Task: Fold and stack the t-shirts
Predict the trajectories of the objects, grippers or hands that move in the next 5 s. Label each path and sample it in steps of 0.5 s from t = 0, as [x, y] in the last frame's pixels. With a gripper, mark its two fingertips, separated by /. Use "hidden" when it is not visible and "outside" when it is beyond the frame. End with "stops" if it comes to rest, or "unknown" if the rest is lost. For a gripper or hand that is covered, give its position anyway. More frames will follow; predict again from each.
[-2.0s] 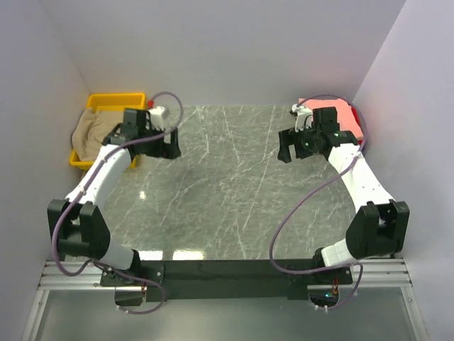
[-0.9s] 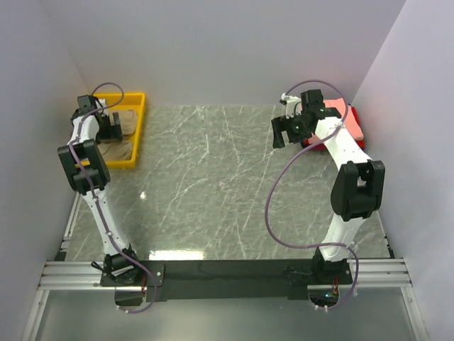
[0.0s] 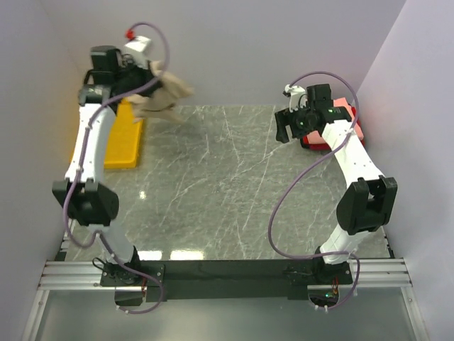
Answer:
tan t-shirt: [156, 94] [239, 174] [239, 175] [239, 175] [240, 172] [226, 171] [215, 175] [215, 173] [210, 169] [201, 161] [195, 157]
robot's left gripper: [160, 84]/[160, 84] [185, 155]/[199, 165] [197, 201]/[203, 216] [212, 209]/[215, 225] [184, 195]/[184, 195] [157, 182]/[160, 186] [192, 167]/[199, 182] [215, 166]/[224, 176] [194, 158]/[194, 158] [159, 130]/[159, 130] [147, 118]/[147, 118]
robot's right gripper: [277, 138]/[294, 131] [288, 158]/[304, 150] [283, 193]/[294, 182] [281, 190]/[285, 186] [292, 170]/[292, 170] [283, 177]/[283, 177] [232, 172]/[232, 172] [214, 164]/[214, 164] [246, 141]/[255, 137] [253, 166]/[263, 163] [254, 163]/[265, 157]

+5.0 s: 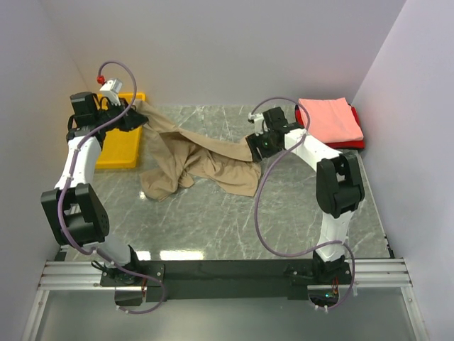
tan t-shirt: [195, 157] [192, 154] [187, 146] [199, 137] [220, 124] [210, 100] [206, 63] [213, 115] [217, 150] [221, 173] [221, 174]
robot's left gripper: [147, 119]/[147, 119] [144, 110]/[144, 110] [136, 96]/[136, 96] [132, 89]/[132, 89] [126, 76]/[126, 76] [129, 46]/[129, 46] outside [150, 125]/[150, 125] [151, 174]/[151, 174] [149, 201]/[151, 217] [171, 197]/[173, 203]
robot's right gripper: [253, 161]/[265, 154] [240, 165]/[249, 153] [254, 142]/[254, 142] [283, 109]/[283, 109] [313, 80]/[313, 80] [295, 43]/[295, 43] outside [292, 122]/[292, 122] [300, 162]/[300, 162] [303, 223]/[303, 206] [290, 197]/[291, 195]

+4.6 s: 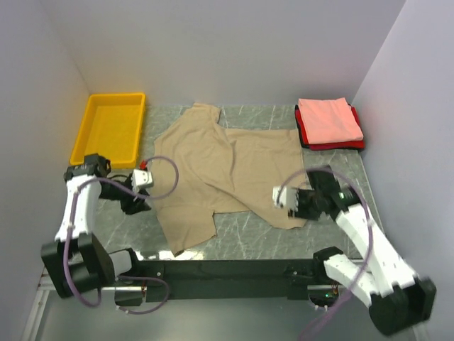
tan t-shirt: [221, 173] [221, 174] [217, 179] [211, 184] [209, 184] [208, 184] [206, 183] [205, 183] [208, 184] [211, 187] [215, 190]
robot's left gripper: [150, 196]/[152, 208] [171, 203]/[172, 208] [153, 209]/[154, 213] [153, 203]/[154, 211] [153, 202]/[155, 210] [152, 199]/[155, 208] [153, 198]/[156, 207] [153, 198]/[155, 207] [152, 198]/[155, 207] [151, 193]/[154, 201] [152, 187]/[155, 191]
robot's right gripper: [301, 214]/[302, 202] [293, 202]/[293, 200] [300, 206]/[300, 205] [305, 210]/[308, 206] [297, 226]/[297, 226] [268, 201]/[276, 198] [268, 204]/[276, 202] [267, 204]/[267, 204] [297, 224]/[297, 224] [308, 216]/[316, 208] [296, 199]/[302, 194]

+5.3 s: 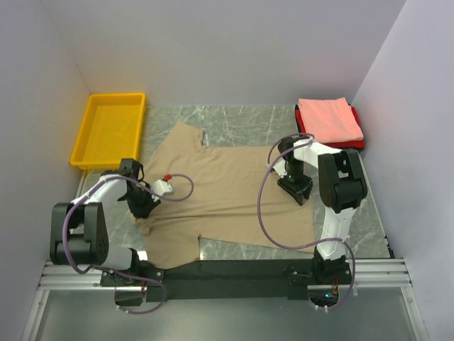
robot's left gripper: [145, 212]/[147, 217] [159, 144]/[163, 147] [162, 143]/[165, 144] [154, 147]/[157, 148] [177, 131]/[181, 132] [171, 135]/[174, 136] [158, 130]/[168, 134] [157, 126]/[168, 129] [156, 132]/[167, 134] [146, 131]/[158, 133] [153, 136]/[163, 138]
robot's right gripper: [301, 204]/[307, 199] [292, 146]/[293, 145] [285, 153]/[286, 152] [285, 154]/[285, 154] [287, 152]/[287, 151] [287, 147]/[288, 147] [281, 136]/[290, 130] [287, 134]/[296, 131] [288, 139]/[294, 137] [291, 137]/[291, 137] [290, 136]/[290, 136]

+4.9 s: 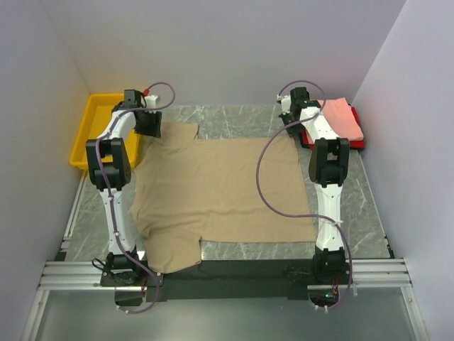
robot's left gripper: [150, 135]/[160, 136] [159, 136]/[163, 137] [161, 134]/[161, 134] [155, 120]/[155, 120] [155, 133]/[155, 133] [155, 149]/[155, 149] [155, 167]/[155, 167] [154, 173]/[154, 173] [154, 177]/[154, 177] [150, 178]/[157, 182] [155, 163]/[162, 167]
robot's right gripper: [290, 136]/[290, 136] [290, 136]/[290, 136] [292, 127]/[292, 127] [294, 121]/[294, 121] [297, 126]/[297, 126] [298, 131]/[298, 131] [300, 146]/[300, 146] [301, 154]/[301, 154] [303, 160]/[303, 160] [303, 156]/[306, 152] [290, 168]/[291, 165]

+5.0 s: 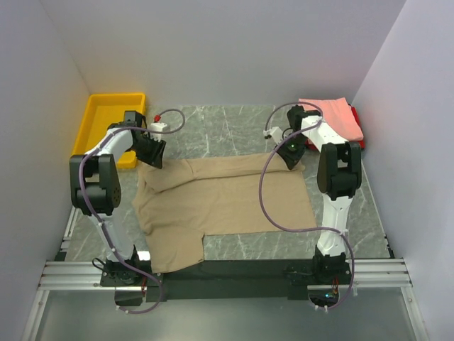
robot's left gripper: [155, 164]/[162, 167] [168, 161]/[175, 166] [181, 156]/[187, 162] [185, 162]/[185, 162] [200, 205]/[201, 209] [182, 163]/[186, 168] [185, 168]/[189, 172] [188, 173]/[191, 176] [189, 175]/[190, 177] [186, 180]/[186, 181] [176, 204]/[176, 204]

